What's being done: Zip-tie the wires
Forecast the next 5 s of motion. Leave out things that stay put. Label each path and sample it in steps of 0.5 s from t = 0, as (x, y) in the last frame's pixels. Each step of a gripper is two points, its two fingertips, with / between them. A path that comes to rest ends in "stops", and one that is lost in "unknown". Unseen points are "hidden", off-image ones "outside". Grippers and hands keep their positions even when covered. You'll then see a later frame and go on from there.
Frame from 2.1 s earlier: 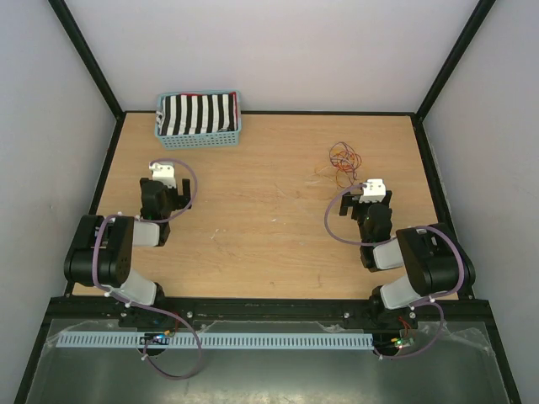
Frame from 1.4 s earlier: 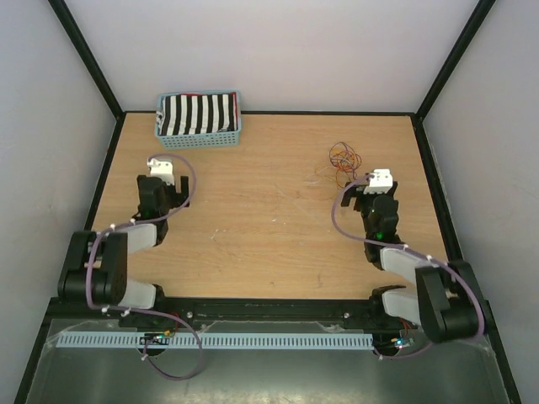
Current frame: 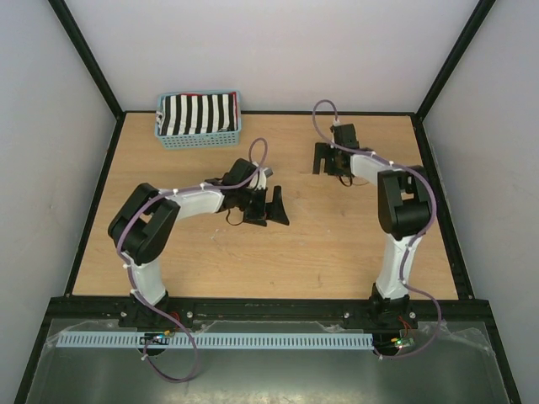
dark purple wire: (344, 162) (344, 157) (344, 155) (344, 155) (344, 155) (344, 153) (344, 145) (341, 118) (335, 111) (338, 116) (343, 122)
yellow wire: hidden hidden hidden hidden hidden hidden (340, 148) (337, 148) (330, 152) stops
white wire: (335, 167) (333, 156) (331, 150) (331, 149) (331, 148) (331, 147) (331, 146) (328, 146) stops
robot's left gripper: (267, 225)/(288, 223) (284, 223)/(305, 221) (304, 218)/(324, 215) (320, 195)/(338, 192) (287, 194)/(305, 192) (243, 184)/(261, 181) (233, 177)/(251, 175) (223, 150)/(242, 152) (265, 142)/(284, 153) (311, 135)/(328, 151) (335, 132)/(340, 137)
robot's right gripper: (316, 171)/(338, 173) (313, 150)/(335, 151) (337, 148)/(364, 151) (350, 152)/(379, 156) (334, 156)/(357, 158) (332, 138)/(344, 139) (343, 129)/(343, 129) (346, 50)/(346, 50) (344, 56)/(344, 56) (352, 62)/(352, 62) (361, 71)/(361, 71)

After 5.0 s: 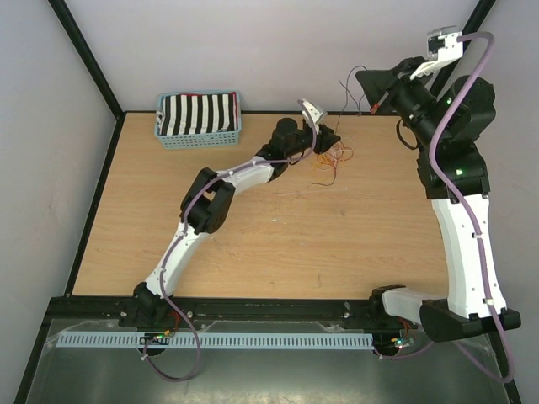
dark purple wire: (343, 122) (339, 114) (350, 108) (363, 103) (399, 155) (388, 156) (379, 156) (379, 155) (363, 139) (330, 134) (297, 141)
yellow wire: (330, 155) (328, 151) (313, 144) (297, 136) (324, 156) (345, 182) stops
red wire: (337, 155) (334, 153) (314, 149) (294, 145) (315, 160) (343, 184) stops
white wire: (328, 150) (324, 149) (310, 143) (295, 136) (330, 173) (343, 199) stops
robot's left gripper: (334, 132)/(340, 137) (329, 104)/(330, 105) (305, 42)/(306, 43) (298, 75)/(300, 76) (286, 113)/(287, 114) (294, 139)/(304, 152) (347, 156)/(352, 179) (365, 166)/(367, 180) (356, 130)/(356, 130) (328, 60)/(328, 61) (226, 101)/(227, 102)
robot's right gripper: (361, 71)/(361, 71) (388, 88)/(388, 88) (406, 110)/(406, 110) (465, 104)/(465, 104) (524, 105)/(524, 105) (477, 91)/(477, 91) (474, 88)/(474, 88) (469, 88)/(469, 88) (428, 109)/(428, 109) (398, 129)/(398, 129) (353, 141)/(353, 141)

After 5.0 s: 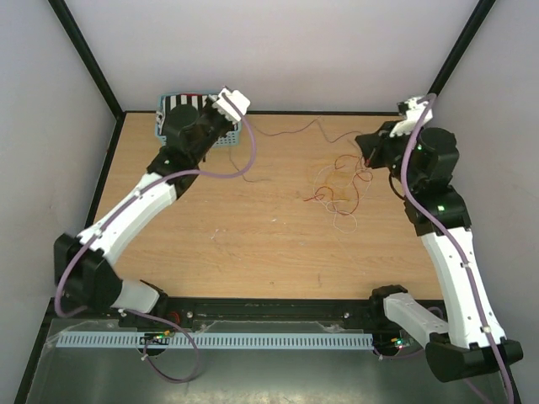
dark purple wire: (299, 139) (278, 162) (270, 166) (263, 176) (277, 198) (283, 211) (286, 219) stops
yellow wire: (344, 182) (344, 182) (339, 182) (339, 182) (339, 182) (338, 183) (338, 183) (337, 181) (337, 178) (340, 168) (342, 158)
red wire: (343, 185) (342, 185) (339, 185) (339, 185) (339, 185) (339, 185) (338, 184) (335, 183) (334, 179) (339, 170) (344, 161)
white wire: (341, 198) (341, 198) (341, 198) (341, 198) (341, 199) (339, 199) (338, 199) (336, 196) (334, 191) (333, 176) (332, 163)
robot's left gripper: (233, 98)/(234, 99) (183, 144)/(184, 145) (167, 149)/(168, 151) (160, 153)/(161, 155) (196, 187)/(196, 188) (212, 207)/(213, 208) (215, 211)/(216, 212) (210, 201)/(224, 216) (205, 189)/(229, 208) (188, 204)/(216, 214) (191, 230)/(215, 233)
robot's right gripper: (358, 137)/(358, 137) (359, 155)/(359, 155) (345, 167)/(345, 167) (338, 188)/(338, 188) (364, 202)/(364, 202) (364, 205)/(389, 206) (333, 196)/(359, 197) (316, 203)/(340, 204) (314, 176)/(335, 177) (323, 147)/(343, 149) (320, 145)/(341, 146)

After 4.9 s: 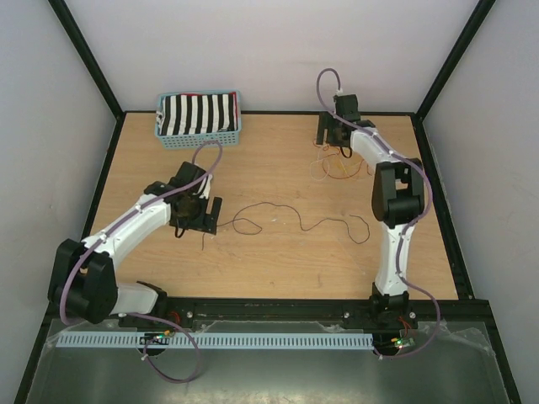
dark purple wire: (286, 221) (286, 221) (286, 221) (286, 221) (282, 219) (280, 219) (279, 219) (278, 219) (270, 216) (272, 203) (276, 213)
robot's left gripper: (189, 228)/(214, 232) (191, 239)/(212, 241) (196, 247)/(211, 248) (204, 250)/(204, 250) (195, 233)/(195, 233) (190, 224)/(191, 224) (189, 222)/(190, 222) (190, 222)/(191, 222) (181, 216)/(182, 216) (159, 211)/(160, 211) (153, 214)/(153, 214)
robot's right gripper: (320, 141)/(341, 143) (303, 178)/(323, 175) (299, 208)/(319, 204) (301, 212)/(320, 207) (304, 229)/(316, 225) (306, 241)/(314, 238) (300, 239)/(312, 234) (295, 253)/(305, 248) (313, 241)/(313, 241) (378, 202)/(378, 202) (387, 204)/(387, 204)

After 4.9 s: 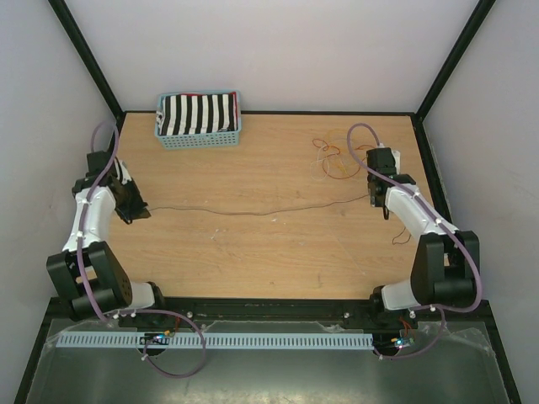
dark purple wire: (274, 210) (290, 227) (299, 227) stops
yellow wire: (347, 157) (347, 157) (347, 157) (347, 157) (347, 157) (347, 157) (347, 157) (350, 146) (350, 146) (348, 152) (344, 156)
robot's left gripper: (149, 214)/(150, 214) (168, 219)/(168, 219) (163, 223)/(167, 220) (153, 198)/(175, 187) (172, 180)/(195, 175) (172, 177)/(196, 173) (177, 176)/(200, 173) (220, 142)/(240, 150) (280, 139)/(296, 150) (316, 131)/(328, 144) (336, 146)/(344, 156)
robot's right gripper: (388, 203)/(388, 203) (371, 207)/(387, 207) (347, 186)/(370, 188) (333, 147)/(351, 150) (325, 145)/(342, 152) (326, 141)/(336, 147) (331, 142)/(331, 142) (346, 99)/(346, 99) (346, 111)/(346, 111) (344, 129)/(344, 129) (338, 131)/(338, 131)

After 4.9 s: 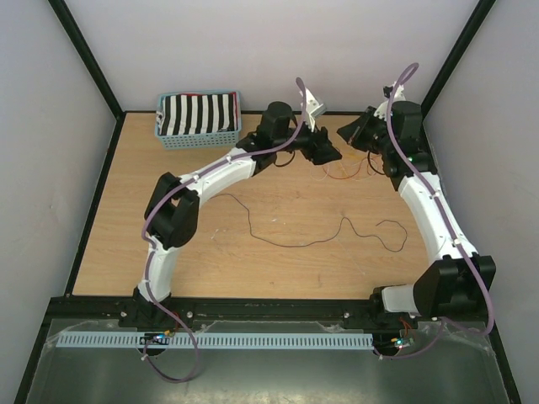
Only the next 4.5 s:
yellow wire: (345, 157) (338, 153) (311, 142) (294, 138) (291, 138) (279, 134) (265, 134) (263, 148) (268, 170) (269, 189)
robot's left gripper: (332, 144)/(341, 155) (338, 148)/(338, 149) (277, 130)/(277, 130) (266, 129)/(267, 129) (264, 133)/(264, 133) (258, 126)/(259, 126) (217, 127)/(217, 127) (206, 150)/(206, 150) (210, 179)/(210, 179) (202, 195)/(202, 195)
robot's right gripper: (339, 130)/(339, 130) (337, 134)/(337, 134) (333, 133)/(355, 135) (298, 164)/(320, 161) (282, 171)/(300, 159) (283, 158)/(285, 156) (303, 138)/(303, 138) (347, 132)/(347, 132) (358, 177)/(360, 177) (360, 189)/(362, 189)

